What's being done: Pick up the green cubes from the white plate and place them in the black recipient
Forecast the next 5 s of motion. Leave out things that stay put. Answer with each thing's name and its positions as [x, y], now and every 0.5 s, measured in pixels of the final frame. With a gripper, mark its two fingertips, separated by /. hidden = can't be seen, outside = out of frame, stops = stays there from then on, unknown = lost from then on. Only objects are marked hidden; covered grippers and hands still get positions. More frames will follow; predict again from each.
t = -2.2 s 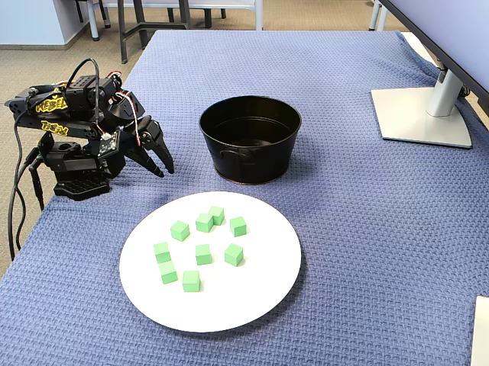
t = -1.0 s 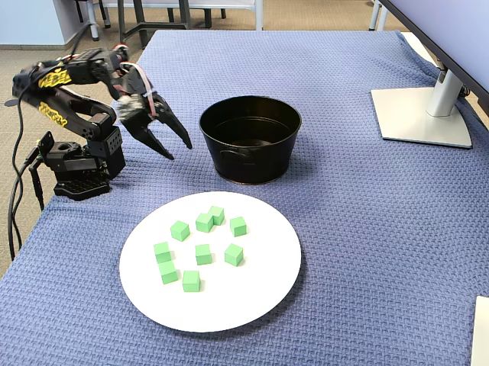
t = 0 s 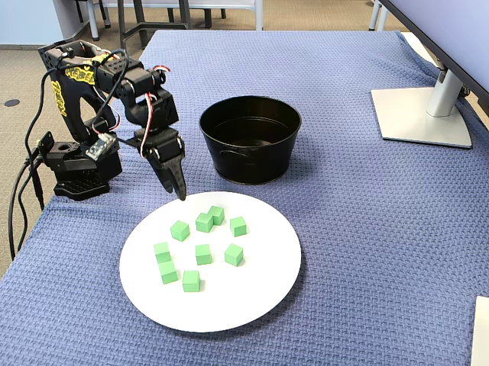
green cube: [180, 230] [180, 230] [180, 230] [179, 231] [179, 197] [179, 164] [205, 148] [249, 146] [245, 137] stops
gripper: [174, 193]/[180, 196] [178, 207]/[188, 212] [172, 221]/[183, 227] [174, 229]/[184, 234] [175, 234]/[182, 237] [173, 200]/[175, 201] [212, 117]/[214, 116] [240, 111]/[256, 103] [211, 157]/[221, 153] [198, 210]/[209, 210] [194, 208]/[214, 212]

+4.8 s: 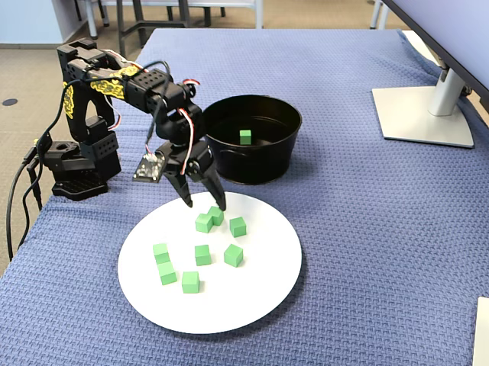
green cube: [216, 215] [216, 215] [216, 215] [216, 215] [215, 215] [214, 216] [212, 216] [207, 207] [206, 161] [236, 112] [251, 136]
gripper: [196, 210]/[217, 212] [193, 214]/[211, 218] [201, 215]/[219, 218] [206, 218]/[222, 220] [208, 220]/[221, 222] [208, 221]/[215, 222] [209, 220]/[214, 221] [208, 220]/[210, 220] [201, 167]/[203, 167] [238, 112]/[241, 111] [238, 119]/[254, 113]

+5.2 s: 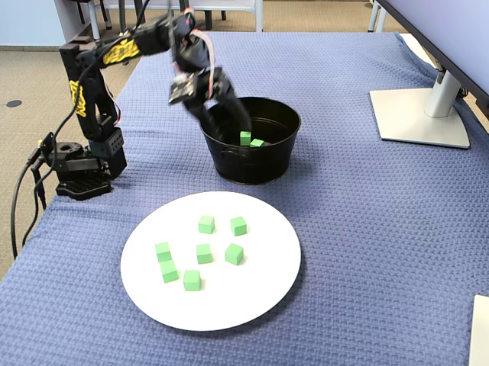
green cube: [206, 225] [206, 225] [206, 225] [206, 225] [206, 225] [206, 225] [202, 218] [213, 165] [226, 136] [234, 143] [241, 148]
gripper: [228, 138]/[244, 133] [194, 201]/[212, 197] [188, 215]/[206, 214] [192, 226]/[209, 227] [193, 234]/[208, 235] [201, 230]/[212, 231] [203, 229]/[206, 229] [198, 175]/[201, 175] [236, 112]/[239, 110] [236, 109]/[254, 98] [189, 185]/[209, 178]

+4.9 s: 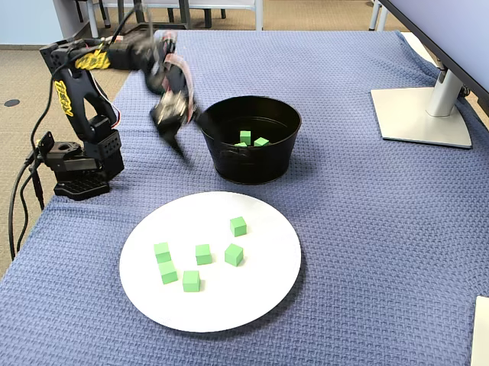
green cube: [162, 252] [162, 252] [162, 252] [162, 252] [160, 253] [157, 254] [173, 214] [224, 116] [235, 128] [247, 140] [254, 147]
gripper: [200, 168]/[219, 160] [164, 214]/[184, 206] [144, 245]/[165, 237] [146, 259]/[166, 253] [149, 265]/[165, 260] [150, 265]/[158, 262] [160, 242]/[163, 241] [221, 126]/[224, 124] [235, 105]/[252, 92] [197, 162]/[210, 157] [160, 223]/[181, 219]

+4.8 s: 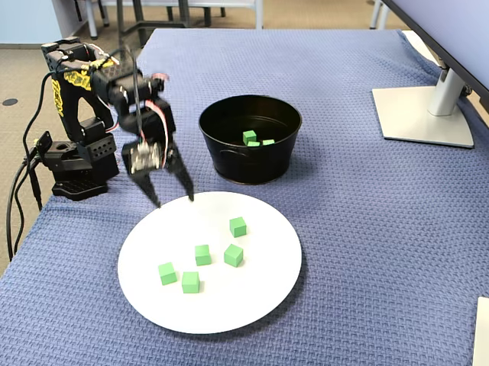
green cube: [167, 272] [167, 272] [167, 272] [168, 273] [168, 273] [168, 274] [168, 274] [168, 274] [168, 274] [167, 274] [160, 248]
gripper: [167, 208]/[185, 203] [155, 240]/[177, 235] [161, 260]/[182, 256] [161, 270]/[182, 266] [164, 276]/[185, 272] [157, 274]/[177, 269] [155, 278]/[175, 272] [157, 282]/[177, 275] [159, 286]/[177, 279] [160, 286]/[169, 283] [160, 284]/[163, 283]

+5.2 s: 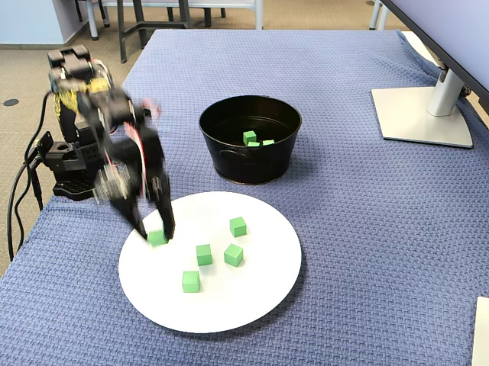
green cube: [157, 237] [210, 148] [251, 133] [259, 137] [264, 139] stops
green cube: [204, 255] [204, 255] [204, 255] [204, 255] [204, 255] [204, 255] [204, 255] [204, 255] [204, 255] [202, 250] [193, 226]
gripper: [155, 256]/[158, 255] [216, 141]/[219, 140] [240, 109]/[257, 100] [225, 156]/[246, 146] [196, 221]/[218, 216] [180, 254]/[201, 247] [182, 260]/[202, 256] [188, 261]/[207, 258] [193, 260]/[211, 257] [196, 261]/[206, 259] [197, 261]/[200, 260]

